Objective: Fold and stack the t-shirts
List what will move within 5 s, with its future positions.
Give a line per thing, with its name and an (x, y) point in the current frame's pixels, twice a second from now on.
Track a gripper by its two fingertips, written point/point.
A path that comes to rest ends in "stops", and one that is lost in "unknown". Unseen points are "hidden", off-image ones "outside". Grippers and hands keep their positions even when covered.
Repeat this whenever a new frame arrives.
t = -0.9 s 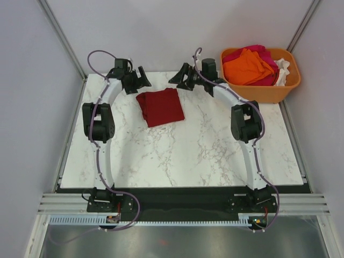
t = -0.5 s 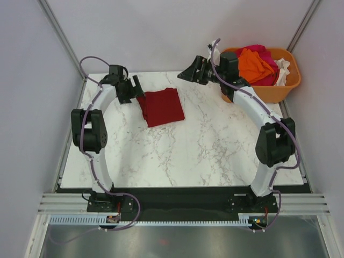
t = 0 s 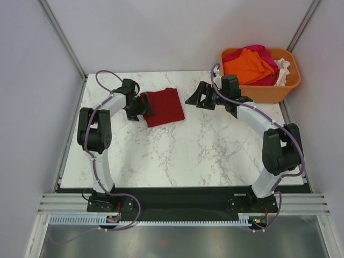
folded dark red t-shirt: (161, 107) (162, 107) (161, 100) (116, 91) (97, 90) (97, 90) (95, 90) (92, 90) stops
robot's left gripper: (139, 120)/(152, 115) (149, 112)/(149, 111) (148, 102)/(148, 102) (103, 88)/(103, 88) (76, 87)/(89, 80) (99, 79)/(109, 72) (121, 92)/(129, 84) (110, 99)/(119, 91) (101, 80)/(115, 72) (101, 95)/(115, 88) (106, 118)/(122, 115)
robot's right gripper: (186, 102)/(197, 106) (187, 106)/(198, 108) (188, 108)/(198, 110) (188, 114)/(198, 116) (184, 114)/(194, 116) (184, 114)/(194, 116) (185, 115)/(195, 117) (185, 114)/(195, 116) (186, 109)/(197, 111) (182, 102)/(193, 98) (189, 107)/(201, 103)

